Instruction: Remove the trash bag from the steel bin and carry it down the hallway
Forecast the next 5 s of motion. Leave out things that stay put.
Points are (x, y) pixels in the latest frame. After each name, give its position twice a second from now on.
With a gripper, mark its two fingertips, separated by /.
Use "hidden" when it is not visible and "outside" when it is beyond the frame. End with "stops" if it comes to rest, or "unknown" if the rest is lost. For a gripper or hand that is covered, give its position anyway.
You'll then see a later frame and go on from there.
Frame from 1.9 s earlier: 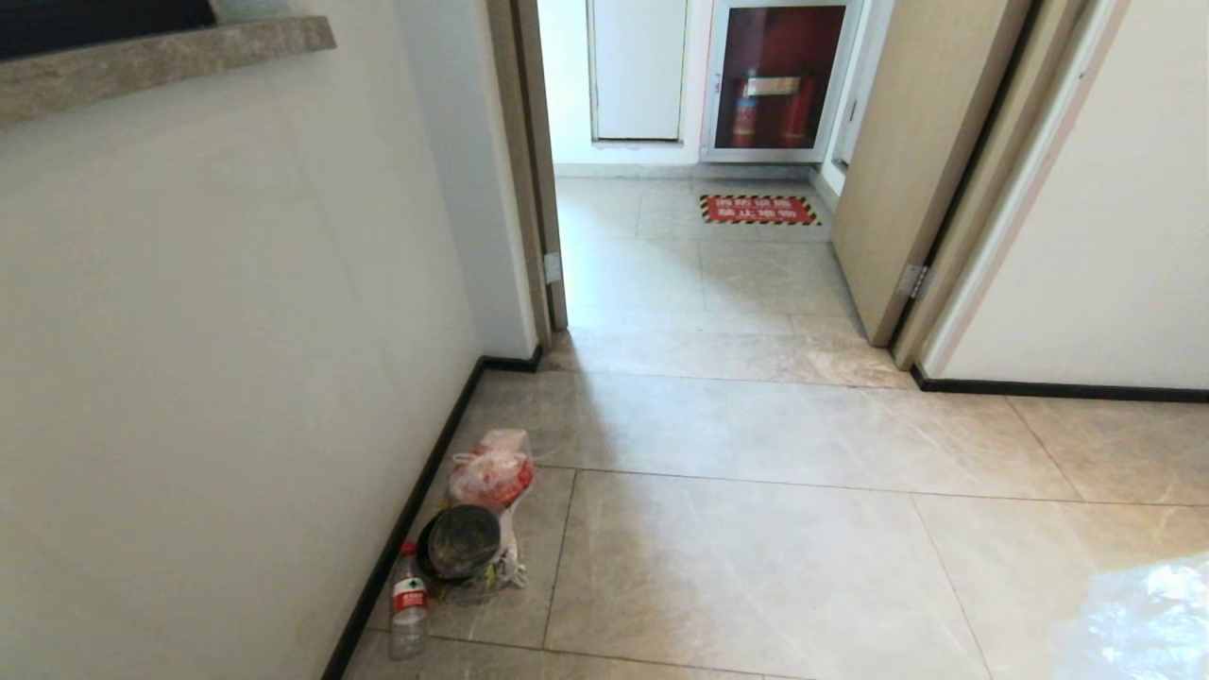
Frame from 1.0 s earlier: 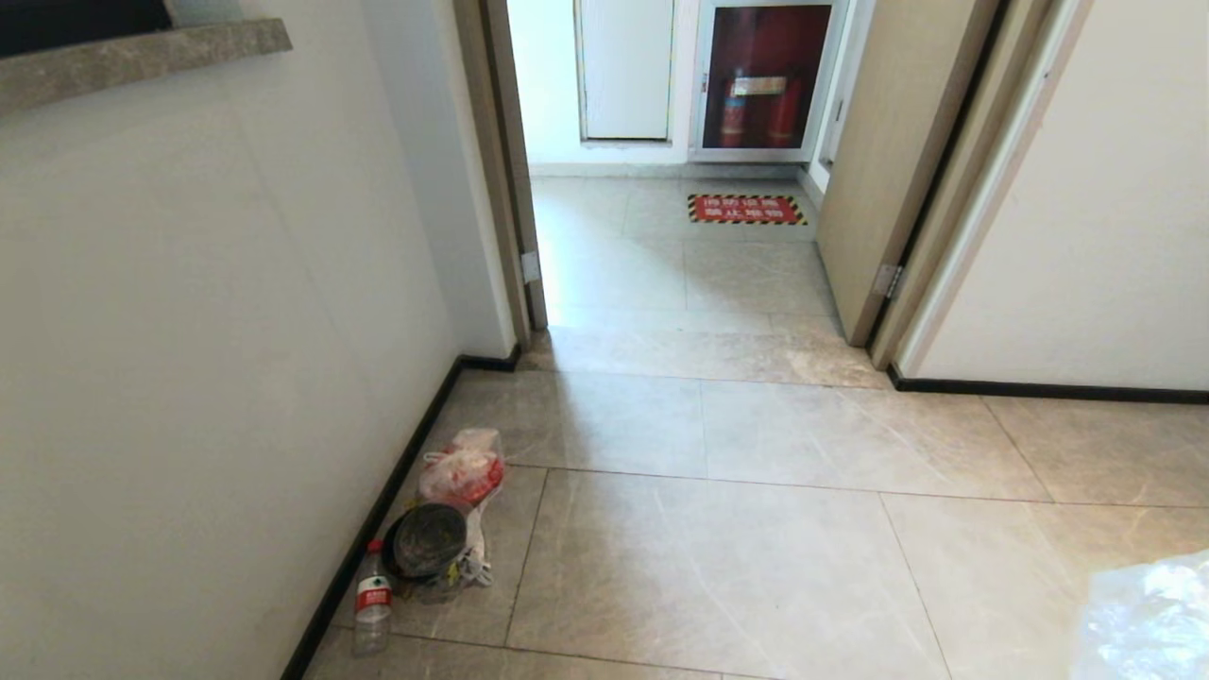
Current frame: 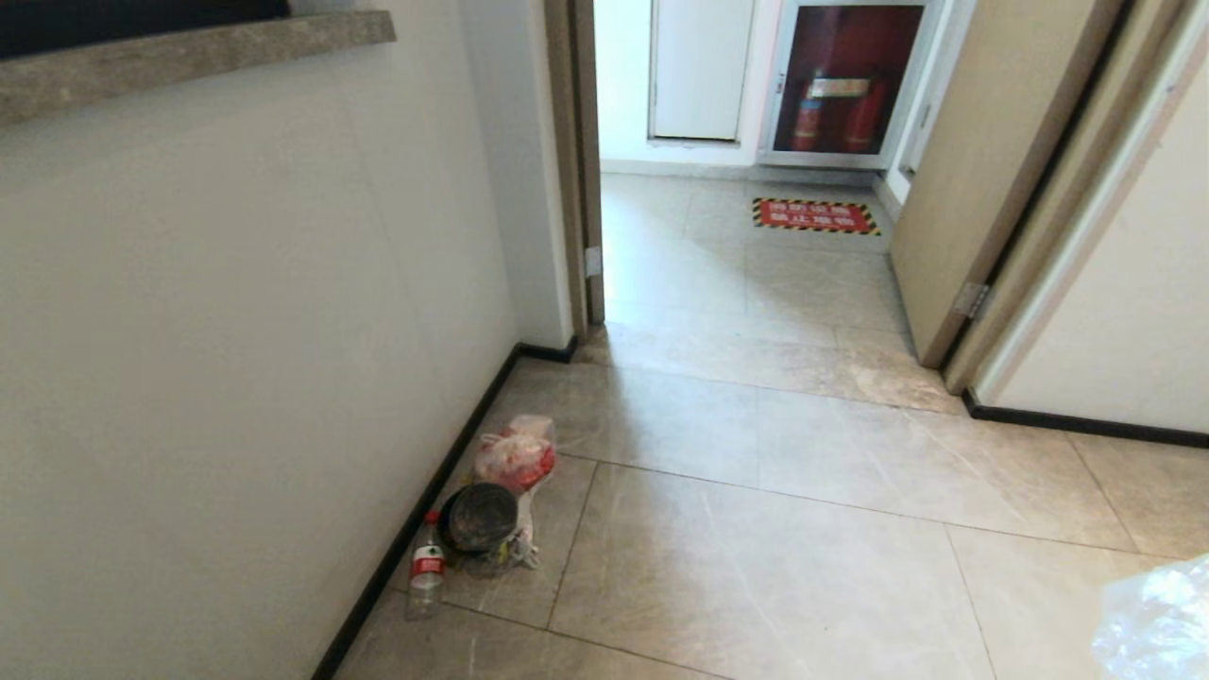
translucent white trash bag: (1156, 633) (1132, 629) (1154, 633) (1137, 629) (1134, 631) (1131, 632) (1128, 634) (1146, 637) (1116, 632) (1111, 630) (1105, 627)

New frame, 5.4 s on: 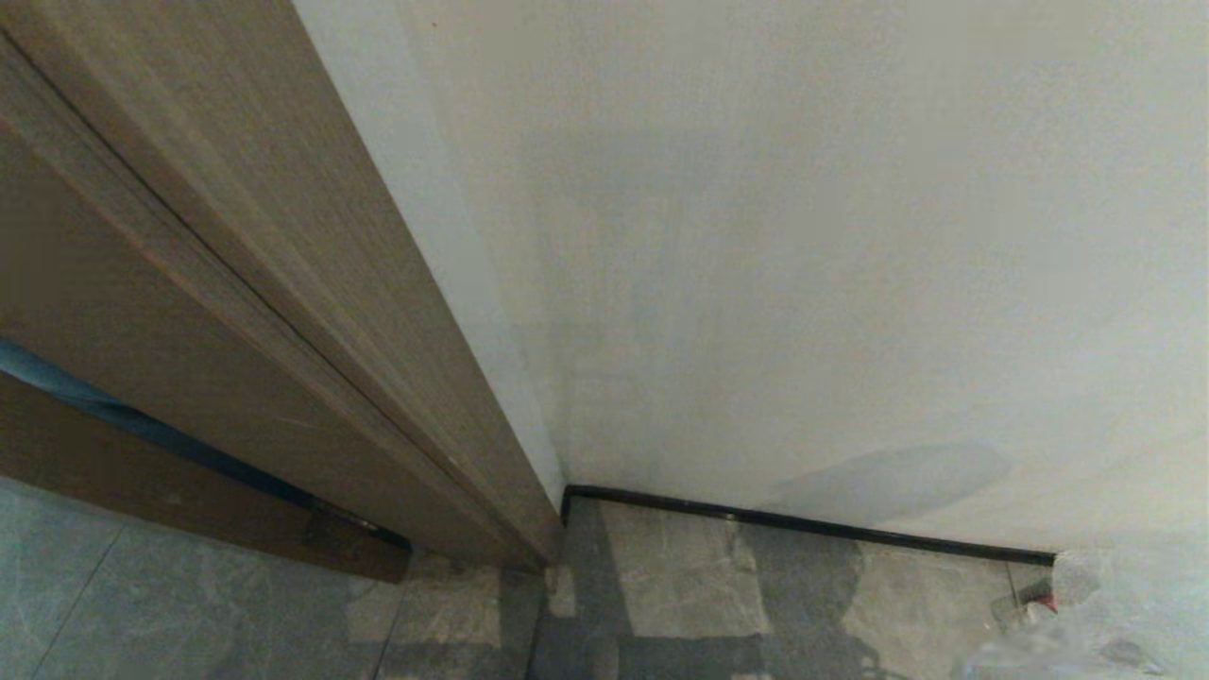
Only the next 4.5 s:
translucent white trash bag: (1101, 625) (1075, 619) (1048, 612) (1021, 606) (982, 596) (944, 586) (899, 581) (877, 577) (872, 577) (846, 596)
robot's right gripper: outside outside (1146, 609)/(1149, 608) (1099, 664)/(1101, 663) (1037, 644)/(1040, 643) (973, 595)/(976, 594) (926, 593)/(942, 585) (907, 594)/(960, 571) (927, 571)/(1004, 549) (942, 604)/(1023, 565)

